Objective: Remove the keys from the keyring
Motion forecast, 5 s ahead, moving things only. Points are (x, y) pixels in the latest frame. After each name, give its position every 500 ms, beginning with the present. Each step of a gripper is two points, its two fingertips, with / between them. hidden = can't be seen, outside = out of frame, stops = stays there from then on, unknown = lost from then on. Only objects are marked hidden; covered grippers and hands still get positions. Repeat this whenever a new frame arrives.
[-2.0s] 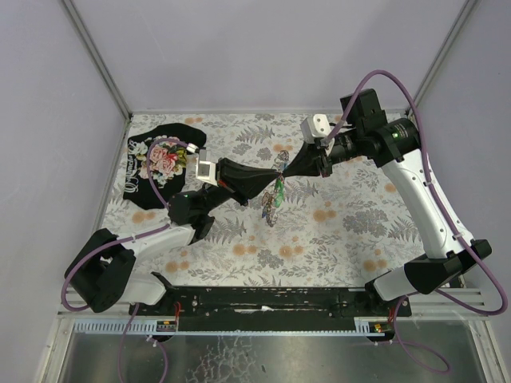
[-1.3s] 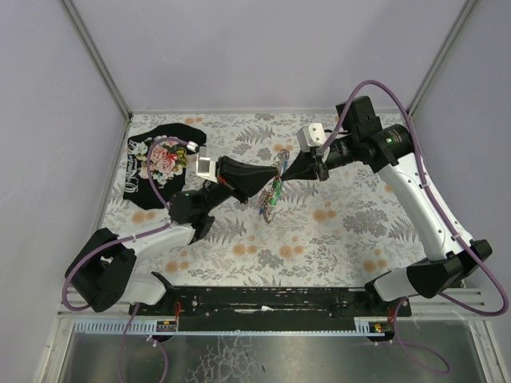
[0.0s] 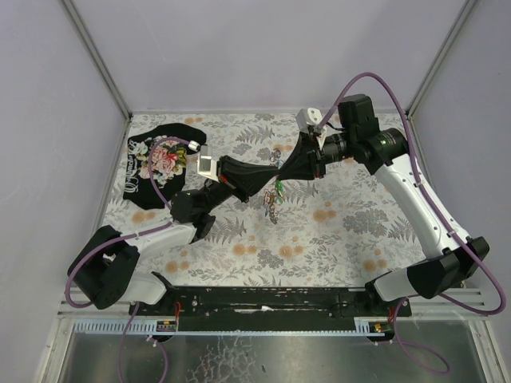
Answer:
keyring bunch with coloured tags: (274, 188) (274, 188) (286, 198) (298, 209) (305, 212) (305, 213) (302, 216) stops
robot's left gripper: (276, 166)/(276, 166) (276, 166)/(276, 166) (267, 167)/(271, 180) (276, 193)/(281, 207) (294, 191)/(297, 200) (301, 192)/(303, 199) stops
robot's right gripper: (278, 177)/(277, 174) (277, 174)/(277, 174) (290, 182)/(290, 182) (311, 194)/(311, 194) (312, 196)/(312, 196) stops

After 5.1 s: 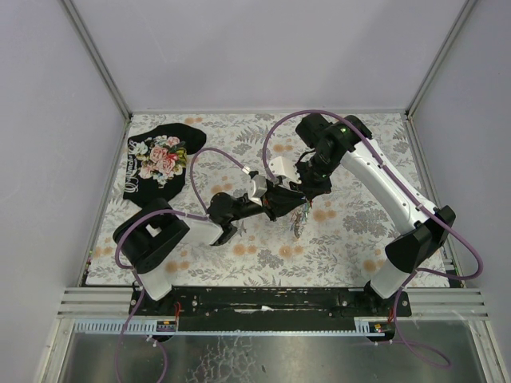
keyring bunch with coloured tags: (301, 215) (302, 215) (303, 216) (300, 215) (292, 203) (285, 192) (280, 186) (277, 183) stops
robot's left gripper: (304, 194)/(305, 198) (304, 195)/(305, 198) (304, 196)/(305, 197) (304, 197)/(305, 198) (302, 198)/(302, 198) (288, 179)/(288, 179) (278, 167)/(278, 168) (278, 164)/(278, 164) stops
robot's right gripper: (309, 198)/(309, 198) (309, 198)/(309, 198) (308, 199)/(308, 199) (308, 199)/(308, 199) (307, 204)/(305, 196) (308, 183)/(306, 171) (296, 167)/(294, 161) (291, 169)/(289, 164) (286, 172)/(285, 168) (287, 170)/(286, 166) (287, 168)/(287, 168)

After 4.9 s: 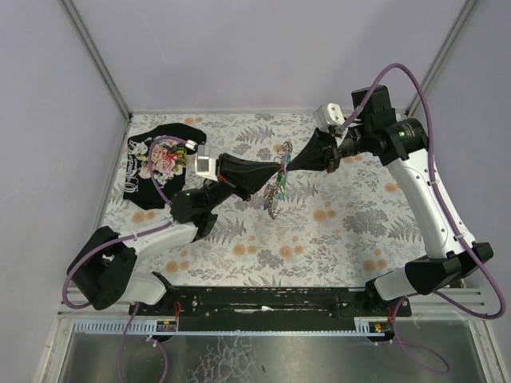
keyring bunch with coloured tags: (278, 182) (277, 181) (271, 182) (261, 189) (249, 199) (249, 202) (251, 203) (250, 205) (251, 207) (260, 206) (269, 205)
key with red tag: (283, 171) (283, 172) (293, 184) (305, 186) (314, 175) (320, 166) (324, 160) (324, 160) (324, 160) hidden hidden
robot's left gripper: (277, 162)/(277, 163) (277, 161)/(278, 162) (271, 162)/(271, 163) (259, 179)/(259, 180) (251, 187)/(251, 187) (247, 187)/(247, 188) (249, 191)/(249, 191) (249, 194)/(249, 194) (250, 194)/(250, 194) (261, 188)/(261, 189) (272, 194)/(272, 194)
robot's right gripper: (287, 167)/(287, 167) (284, 176)/(284, 176) (294, 183)/(294, 183) (316, 182)/(316, 182) (320, 173)/(320, 173) (315, 157)/(321, 153) (314, 151)/(319, 144) (311, 186)/(312, 175) (299, 191)/(298, 181) (284, 198)/(281, 189) (284, 197)/(281, 188)

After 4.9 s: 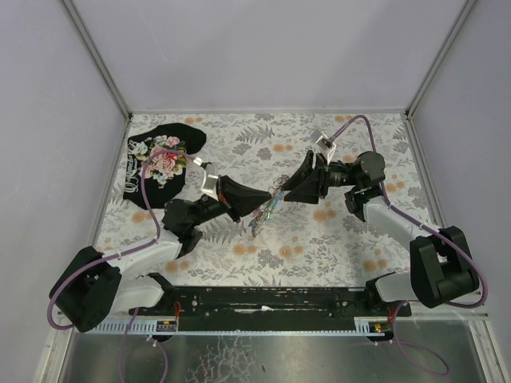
keyring bunch with coloured tags: (269, 206) (272, 202) (275, 197) (277, 197) (277, 198) (276, 199) (275, 197) (275, 189) (276, 181) (279, 183) (282, 185)
robot's left gripper: (271, 194)/(271, 194) (272, 190)/(273, 190) (273, 181)/(273, 181) (279, 181)/(279, 181) (279, 181)/(279, 181) (278, 184)/(278, 184) (280, 185)/(280, 185) (274, 172)/(274, 172) (272, 163)/(272, 163) (274, 158)/(274, 159) (283, 166)/(283, 167)
robot's right gripper: (284, 197)/(281, 188) (284, 197)/(282, 189) (285, 194)/(282, 186) (283, 188)/(281, 183) (283, 187)/(283, 187) (284, 190)/(284, 190) (283, 189)/(283, 189) (293, 189)/(291, 185) (303, 143)/(304, 136) (295, 174)/(295, 166) (289, 177)/(289, 172)

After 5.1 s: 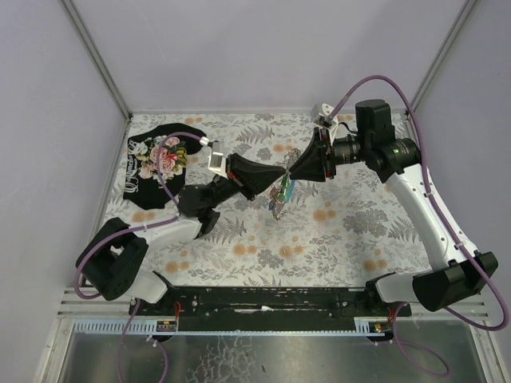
keyring bunch with coloured tags: (283, 186) (283, 188) (283, 187) (284, 187) (287, 189) (295, 193) (294, 195) (292, 197) (288, 198) (289, 193) (288, 192)
robot's left gripper: (283, 167)/(283, 167) (284, 169)/(285, 169) (286, 169)/(286, 169) (287, 169)/(287, 169) (286, 168)/(287, 172) (270, 175)/(274, 184) (280, 191)/(282, 197) (285, 195)/(286, 200) (280, 188)/(281, 194) (273, 184)/(273, 191) (280, 183)/(279, 187)
robot's right gripper: (290, 176)/(289, 170) (289, 177)/(288, 169) (289, 176)/(289, 173) (289, 174)/(289, 173) (291, 177)/(291, 177) (301, 182)/(301, 182) (302, 188)/(302, 188) (296, 188)/(296, 188) (287, 188)/(287, 188) (290, 182)/(290, 182) (290, 180)/(290, 180)

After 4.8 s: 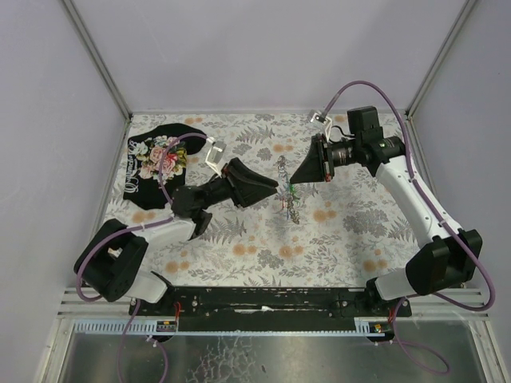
robot's left gripper: (277, 182)/(276, 186) (284, 181)/(282, 185) (284, 182)/(285, 186) (289, 182)/(289, 186) (288, 180)/(287, 184) (287, 180)/(288, 185) (288, 177)/(289, 181) (291, 179)/(291, 181) (279, 171)/(280, 176) (286, 182)/(286, 187) (291, 183)/(291, 188)
robot's right gripper: (290, 180)/(290, 180) (290, 180)/(290, 180) (299, 179)/(299, 179) (301, 182)/(301, 182) (293, 181)/(293, 181) (292, 182)/(292, 182) (293, 184)/(293, 184) stops

